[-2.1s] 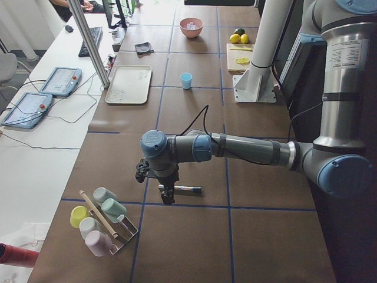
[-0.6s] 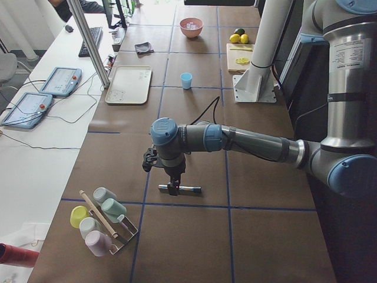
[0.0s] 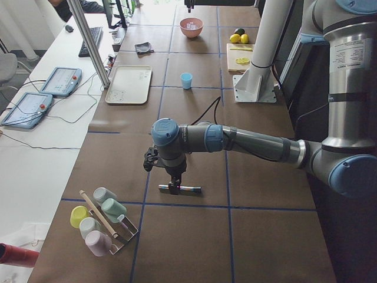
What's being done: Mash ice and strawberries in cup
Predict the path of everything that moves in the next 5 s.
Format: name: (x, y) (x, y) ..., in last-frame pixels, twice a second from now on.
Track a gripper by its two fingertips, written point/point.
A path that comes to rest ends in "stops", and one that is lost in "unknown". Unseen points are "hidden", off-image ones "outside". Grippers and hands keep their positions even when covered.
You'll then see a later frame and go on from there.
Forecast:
clear ice cube: (192, 27) (192, 27) (192, 27) (192, 27) (192, 27) (192, 27) (190, 25) (184, 21) (183, 33) (185, 51) (186, 69)
robot's right gripper: (190, 15)/(193, 12) (193, 24)/(197, 20) (195, 28)/(198, 24) (193, 30)/(196, 26) (193, 31)/(196, 28) (193, 31)/(195, 28) (194, 29)/(194, 28) (185, 21)/(186, 21) (182, 45)/(184, 44) (182, 71)/(184, 70) (184, 76)/(186, 75)

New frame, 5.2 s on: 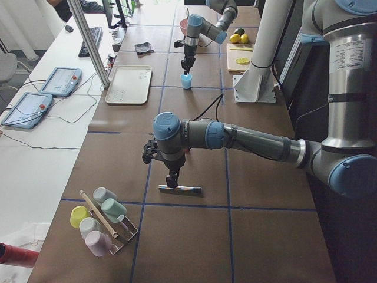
clear ice cube: hidden hidden (193, 27) (193, 27) (193, 27) (193, 27) (193, 27) (193, 27) (193, 26) (193, 25) (189, 34)
robot's right gripper: (185, 76)/(187, 75) (184, 76)/(189, 74) (180, 58)/(186, 55) (185, 36)/(187, 33) (191, 26)/(191, 21) (194, 26)/(192, 20) (194, 28)/(192, 22) (194, 29)/(193, 24) (194, 28)/(193, 27) (194, 27)/(194, 26) (189, 31)/(189, 30)

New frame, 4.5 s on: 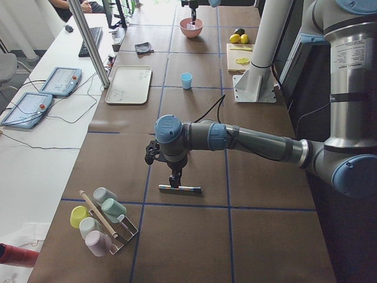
clear ice cube: (193, 25) (189, 33) (186, 43) (187, 57) (188, 71) hidden hidden hidden hidden hidden hidden
robot's right gripper: (194, 27)/(194, 26) (190, 30)/(190, 29) (188, 51)/(189, 51) (189, 72)/(190, 71) (188, 75)/(189, 74) (185, 73)/(190, 70) (181, 49)/(185, 46) (185, 29)/(187, 25) (188, 26)/(190, 21) stops

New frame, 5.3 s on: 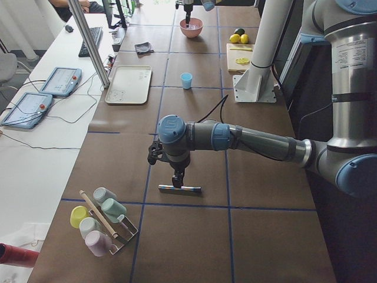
clear ice cube: (188, 27) (188, 27) (188, 27) (187, 30) (184, 36) (185, 52) (186, 69) (187, 73) hidden hidden hidden
robot's left gripper: (181, 185)/(186, 165) (181, 185)/(186, 165) (181, 184)/(186, 164) (181, 184)/(186, 164) (181, 184)/(186, 165) (181, 185)/(186, 165) (182, 185)/(186, 165) (181, 185)/(186, 165) (181, 185)/(186, 165) (182, 184)/(186, 164) (180, 170)/(183, 152)
robot's right gripper: (188, 30)/(190, 24) (189, 30)/(190, 26) (189, 30)/(190, 28) (187, 28)/(188, 27) (183, 32)/(184, 31) (185, 55)/(186, 55) (186, 73)/(187, 72) (186, 75)/(187, 74) (184, 74)/(190, 72) (180, 58)/(186, 55) (177, 33)/(182, 29)

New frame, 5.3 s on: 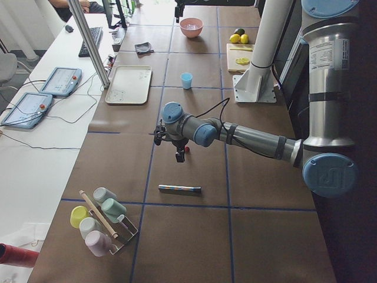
robot's left gripper: (183, 160)/(185, 144) (183, 156)/(184, 142) (183, 156)/(184, 142) (185, 155)/(186, 142) (187, 156)/(188, 142) (187, 155)/(188, 144) (185, 144)/(186, 139) (179, 101)/(179, 96) (186, 78)/(185, 73) (185, 76)/(185, 71) (185, 78)/(184, 67)
robot's right gripper: (178, 25)/(182, 19) (180, 17)/(182, 12) stops

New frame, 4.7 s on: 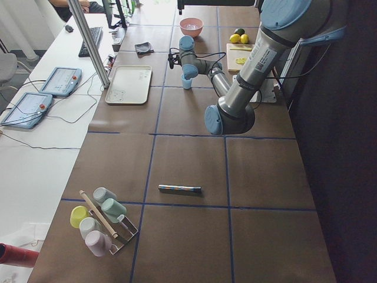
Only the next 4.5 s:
robot's left gripper: (186, 77)/(185, 70) (180, 80)/(179, 70) (166, 109)/(166, 98) (158, 157)/(162, 144) (166, 188)/(169, 175) (170, 198)/(171, 183) (172, 196)/(173, 182) (174, 195)/(174, 181) (174, 195)/(175, 182) (175, 193)/(176, 185)
robot's right gripper: (181, 17)/(184, 12) (180, 15)/(182, 10) (176, 10)/(178, 5) stops

